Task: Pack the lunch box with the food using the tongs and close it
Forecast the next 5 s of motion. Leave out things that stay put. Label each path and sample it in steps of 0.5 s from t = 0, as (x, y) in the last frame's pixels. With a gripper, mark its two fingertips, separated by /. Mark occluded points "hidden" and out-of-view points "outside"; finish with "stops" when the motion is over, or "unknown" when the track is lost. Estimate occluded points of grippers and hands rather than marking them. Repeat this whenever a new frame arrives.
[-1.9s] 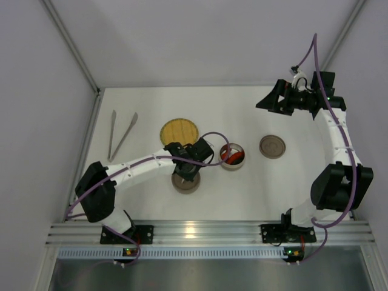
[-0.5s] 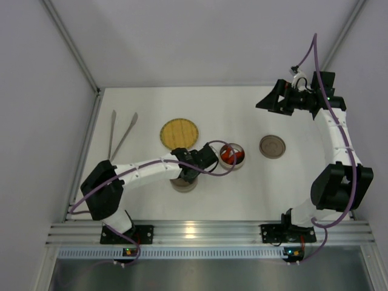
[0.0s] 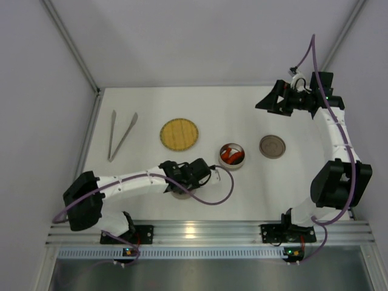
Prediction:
round container with brown lid: (182, 185) (180, 192) (182, 195) stops
round brown lid: (272, 147) (272, 147) (272, 147) (272, 147) (272, 147) (272, 147) (272, 147) (272, 147) (273, 150) (264, 129) (236, 126)
robot's left gripper: (183, 182)/(183, 182) (180, 192)/(180, 192) (188, 188)/(180, 202) (189, 187)/(182, 200) (190, 128)/(194, 136) (188, 134)/(194, 141) (190, 137)/(196, 143) (189, 138)/(195, 143) (188, 137)/(195, 143) (191, 136)/(195, 145) (195, 114)/(196, 129)
robot's right gripper: (256, 106)/(267, 110) (256, 107)/(267, 110) (256, 107)/(267, 110) (256, 108)/(267, 111) (262, 116)/(277, 115) (276, 136)/(284, 133) (268, 154)/(273, 150) (264, 158)/(268, 154) (265, 160)/(266, 159) (259, 137)/(259, 137) (238, 134)/(238, 134)

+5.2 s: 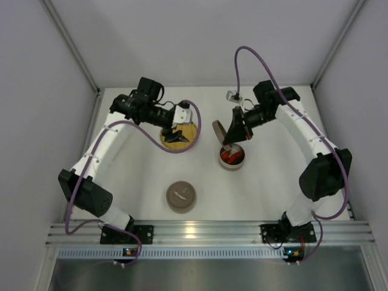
round brown lid: (222, 135) (207, 152) (205, 156) (204, 159) (204, 160) (203, 158) (193, 135) (180, 96) (184, 100) stops
robot's left gripper: (192, 123)/(189, 140) (187, 137)/(179, 155) (192, 143)/(185, 158) (204, 158)/(196, 169) (204, 160)/(201, 164) (202, 164)/(200, 169) (180, 116)/(183, 119) (172, 92)/(175, 91) (174, 100)/(177, 100) stops
robot's right gripper: (223, 143)/(223, 143) (209, 160)/(209, 160) (207, 163)/(207, 163) (205, 167)/(205, 167) (205, 167)/(205, 167) (207, 163)/(205, 158) (234, 122)/(240, 118) (204, 104)/(213, 104) (186, 96)/(196, 100) (183, 98)/(194, 103) (179, 100)/(188, 107)

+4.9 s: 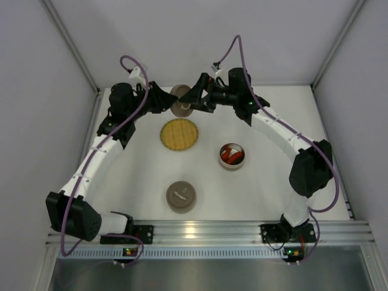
round brown lid: (182, 101) (181, 101) (180, 101) (179, 110) (178, 109) (179, 109) (179, 110) (179, 110) (179, 110) (187, 113) (227, 117)
robot's left gripper: (174, 97)/(177, 97) (174, 96)/(177, 96) (172, 93)/(175, 93) (173, 103)/(177, 103) (172, 102)/(175, 102) (174, 104)/(178, 104) (174, 103)/(177, 103) (174, 103)/(177, 103) (175, 104)/(178, 104) (168, 105)/(185, 104) (133, 100)/(147, 99)
robot's right gripper: (179, 100)/(189, 107) (180, 101)/(187, 107) (183, 103)/(186, 105) (183, 97)/(184, 99) (188, 101)/(195, 104) (179, 104)/(187, 107) (181, 107)/(186, 110) (182, 113)/(185, 115) (182, 113)/(183, 114) (187, 116)/(188, 116) (233, 118)/(233, 117)

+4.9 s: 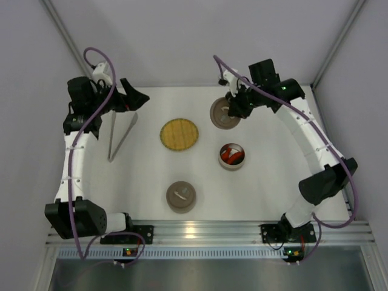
round brown lid: (226, 113) (239, 139) (234, 150) (232, 154) (232, 154) (229, 158) (229, 177) (222, 181) (222, 178) stops
round container with red food: (232, 156) (232, 156) (232, 156) (232, 156) (231, 157) (229, 161) (228, 180) (221, 184) (221, 181) stops
robot's left gripper: (134, 98)/(149, 97) (142, 111)/(152, 110) (145, 117)/(154, 116) (146, 118)/(155, 116) (146, 118)/(155, 117) (144, 119)/(154, 117) (140, 118)/(152, 116) (138, 117)/(150, 116) stops
robot's right gripper: (229, 114)/(229, 113) (242, 138)/(241, 137) (236, 147)/(236, 146) (234, 151)/(234, 151) (233, 153)/(233, 153) (231, 157)/(230, 156) (231, 178)/(231, 178) (221, 182)/(223, 181) (218, 181)/(221, 179) (218, 177)/(224, 173) (220, 171)/(225, 166)

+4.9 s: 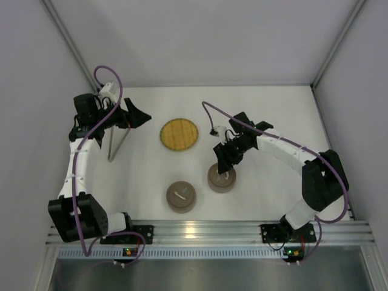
round container with brown lid: (181, 197) (181, 197) (181, 197) (181, 197) (181, 197) (181, 197) (181, 197) (185, 190) (190, 178) (192, 173) (192, 173)
robot's left gripper: (138, 116)/(150, 116) (138, 116)/(150, 116) (142, 121)/(152, 126) (172, 166)/(172, 167) (182, 190)/(182, 190) (182, 197)/(182, 197) (178, 202)/(178, 202) (180, 201)/(180, 202) (190, 182)/(190, 183) (190, 176)/(191, 181) (191, 151)/(194, 173)
robot's right gripper: (219, 172)/(225, 167) (218, 161)/(219, 161) (220, 176)/(220, 176) (223, 176)/(223, 176) (220, 165)/(220, 165) (222, 158)/(223, 158) (223, 159)/(223, 159) (224, 161)/(224, 160) (226, 163)/(227, 163) (231, 160)/(232, 160) (230, 137)/(232, 135)

